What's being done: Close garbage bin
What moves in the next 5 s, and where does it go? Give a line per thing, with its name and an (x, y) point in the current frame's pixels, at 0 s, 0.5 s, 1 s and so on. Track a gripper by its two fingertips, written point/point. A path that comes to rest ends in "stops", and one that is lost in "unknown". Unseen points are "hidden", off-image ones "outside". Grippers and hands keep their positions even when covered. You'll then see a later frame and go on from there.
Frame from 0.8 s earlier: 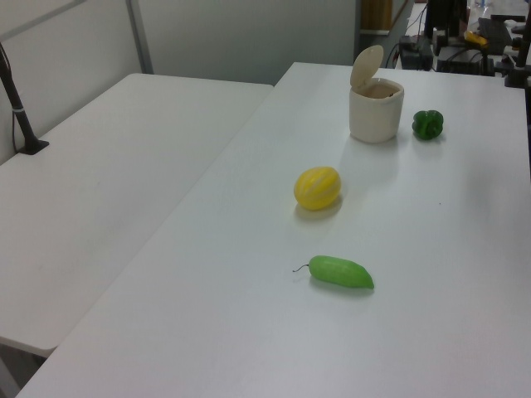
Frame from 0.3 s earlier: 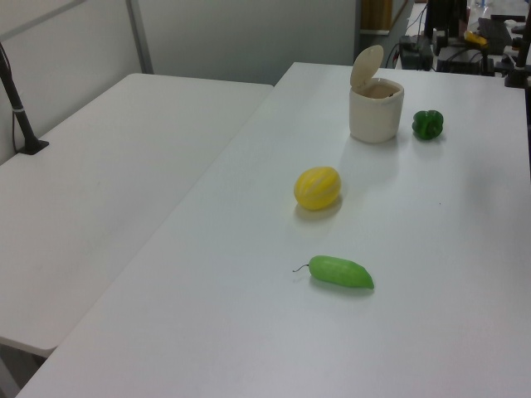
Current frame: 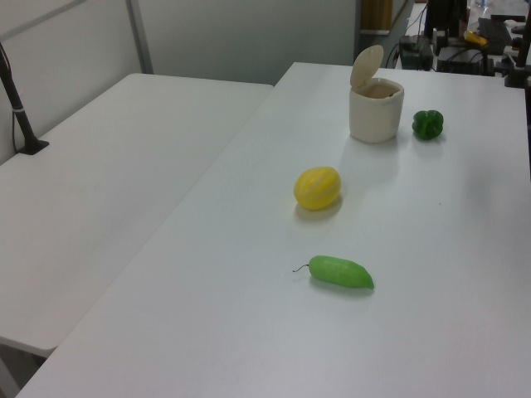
white garbage bin lid: (367, 67) (367, 67) (367, 67) (367, 67) (367, 67) (367, 67) (367, 67) (367, 67) (367, 67) (372, 74) (375, 80)
gripper: (454, 37)/(443, 47) (453, 40)/(443, 50) (450, 48)/(446, 52) (447, 49)/(446, 49) (435, 41)/(434, 41) (411, 32)/(410, 33) (394, 28)/(393, 29) (379, 29)/(378, 29) (376, 39)/(376, 39) (387, 61)/(387, 61) (385, 72)/(385, 72)

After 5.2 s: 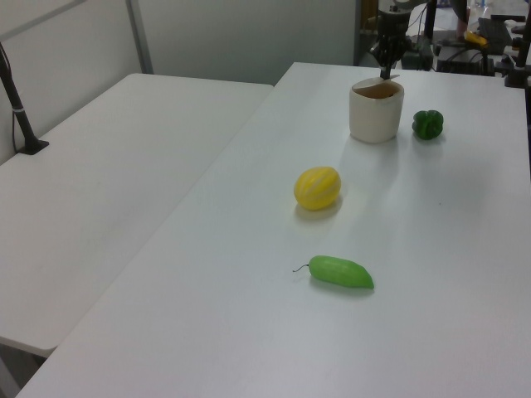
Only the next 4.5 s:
gripper: (385, 77)/(385, 77) (386, 85)/(386, 85) (386, 91)/(386, 91) (386, 93)/(386, 93) (386, 93)/(386, 93) (387, 79)/(387, 79) (405, 53)/(404, 53) (427, 52)/(419, 56) (447, 52)/(429, 64) (452, 51)/(434, 64)

